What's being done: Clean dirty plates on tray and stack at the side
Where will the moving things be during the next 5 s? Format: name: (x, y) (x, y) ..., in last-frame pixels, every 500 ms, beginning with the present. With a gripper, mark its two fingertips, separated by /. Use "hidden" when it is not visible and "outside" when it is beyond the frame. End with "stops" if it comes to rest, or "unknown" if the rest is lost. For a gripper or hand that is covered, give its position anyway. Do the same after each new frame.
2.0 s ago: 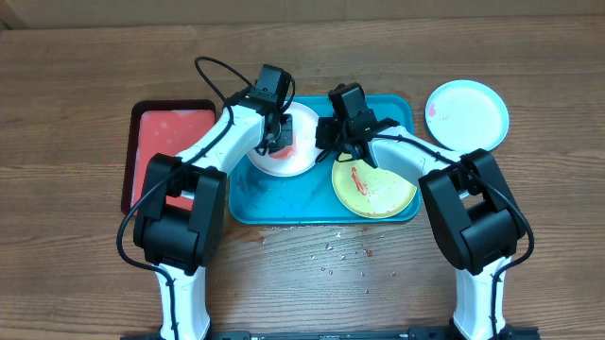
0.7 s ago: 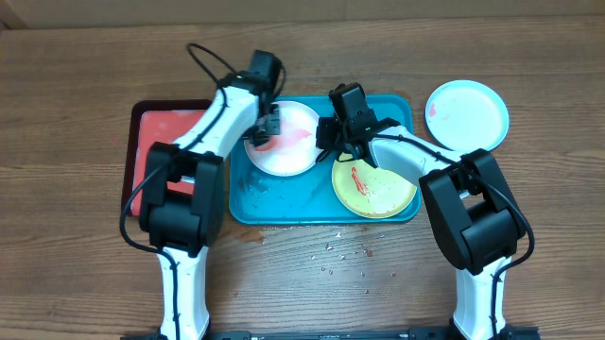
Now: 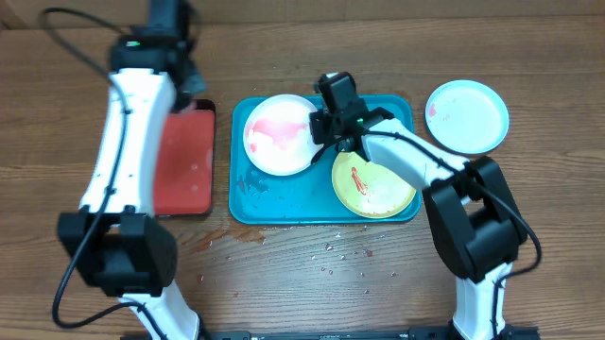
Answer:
white plate: (283, 134) (266, 87) (283, 82) (346, 78) (409, 75) (460, 106) (468, 116) stops
yellow plate: (374, 178) (374, 178) (374, 178) (374, 178) (374, 178) (374, 178) (374, 178) (374, 178) (374, 178) (355, 178) (339, 178)
green and pink sponge: (181, 102) (145, 143) (148, 145) (148, 145) (148, 145) (151, 145) (151, 144) (152, 143) (152, 142) (155, 139) (165, 136)
robot's left gripper: (168, 94)/(169, 94) (136, 138)/(136, 137) (138, 140)/(138, 140) (139, 140)/(139, 140) (139, 140)/(139, 140) (142, 139)/(142, 139) (142, 138)/(142, 138) (142, 138)/(142, 138) (142, 136)/(142, 136) (143, 135)/(143, 135) (159, 127)/(159, 127)
robot's right gripper: (322, 119)/(322, 119) (297, 70)/(297, 70) (290, 65)/(290, 65) (328, 101)/(328, 101) (459, 73)/(459, 73) (512, 115)/(512, 115) (465, 112)/(489, 126) (384, 137)/(408, 132) (391, 159)/(410, 151) (381, 156)/(388, 153) (362, 163)/(379, 157)

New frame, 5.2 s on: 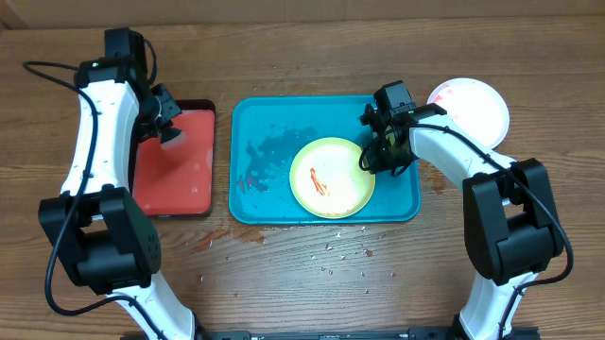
yellow plate: (333, 178) (323, 164) (314, 150) (309, 142) stops
green and pink sponge: (170, 134) (218, 131) (265, 128) (299, 130) (311, 141) (316, 147) (317, 151) (318, 154) (316, 147) (314, 141) (316, 146)
robot's left gripper: (162, 125)/(162, 125) (210, 117)/(210, 117) (284, 113)/(284, 113) (305, 128)/(305, 128) (316, 132)/(316, 132) (312, 138)/(313, 138) (312, 139)/(312, 139) (318, 147)/(318, 146) (295, 144)/(296, 144) (298, 121)/(298, 121) (313, 138)/(313, 138)
robot's right gripper: (366, 165)/(380, 161) (358, 143)/(358, 143) (347, 139)/(348, 139) (337, 135)/(351, 137) (378, 112)/(389, 117) (346, 127)/(359, 130) (346, 136)/(356, 138) (351, 137)/(352, 137) stops

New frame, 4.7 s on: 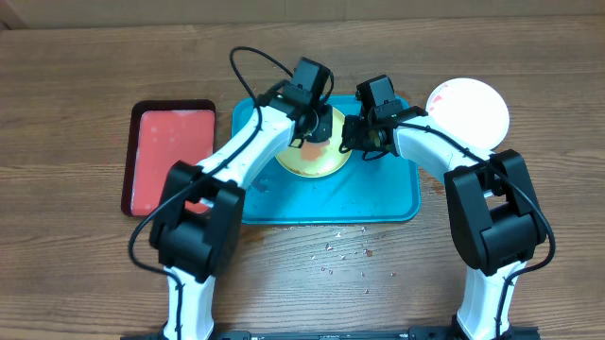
yellow plate: (313, 140) (310, 139) (305, 138) (302, 123) (300, 97) (298, 84) (337, 56) (422, 51) (480, 100) (469, 113) (467, 115)
green and pink sponge: (313, 138) (292, 133) (237, 107) (179, 139) (169, 154) stops
robot's left gripper: (317, 128)/(317, 128) (293, 133)/(294, 133) (233, 91)/(233, 90) (164, 138)/(164, 138) (144, 157)/(181, 136) (136, 133)/(175, 110) stops
robot's right gripper: (351, 136)/(352, 136) (351, 136)/(351, 137) (345, 138)/(345, 138) (342, 109)/(342, 109) (349, 87)/(349, 87) (310, 57)/(310, 57) (340, 76)/(340, 76) (496, 73)/(496, 73) (508, 129)/(509, 130) (483, 127)/(514, 153) (439, 187)/(488, 206)

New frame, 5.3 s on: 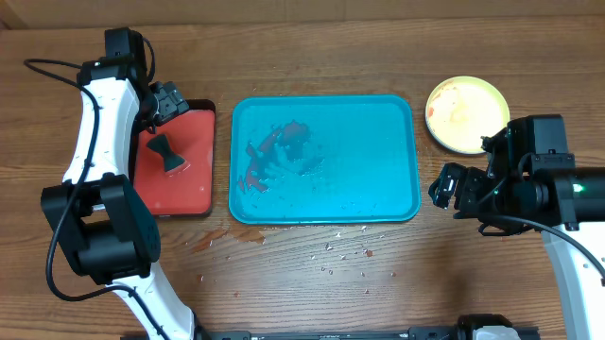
robot's left gripper: (137, 133)/(176, 110) (137, 133)/(176, 110) (137, 133)/(176, 110) (137, 133)/(176, 110) (137, 133)/(176, 110) (137, 133)/(176, 110) (137, 133)/(176, 110) (139, 137)/(178, 114) (154, 106)/(203, 96) (155, 173)/(207, 173) (156, 189)/(208, 189)
robot's right gripper: (431, 192)/(479, 208) (420, 166)/(467, 176) (426, 180)/(471, 180) (431, 185)/(475, 183) (443, 186)/(489, 186) (437, 190)/(485, 189) stops

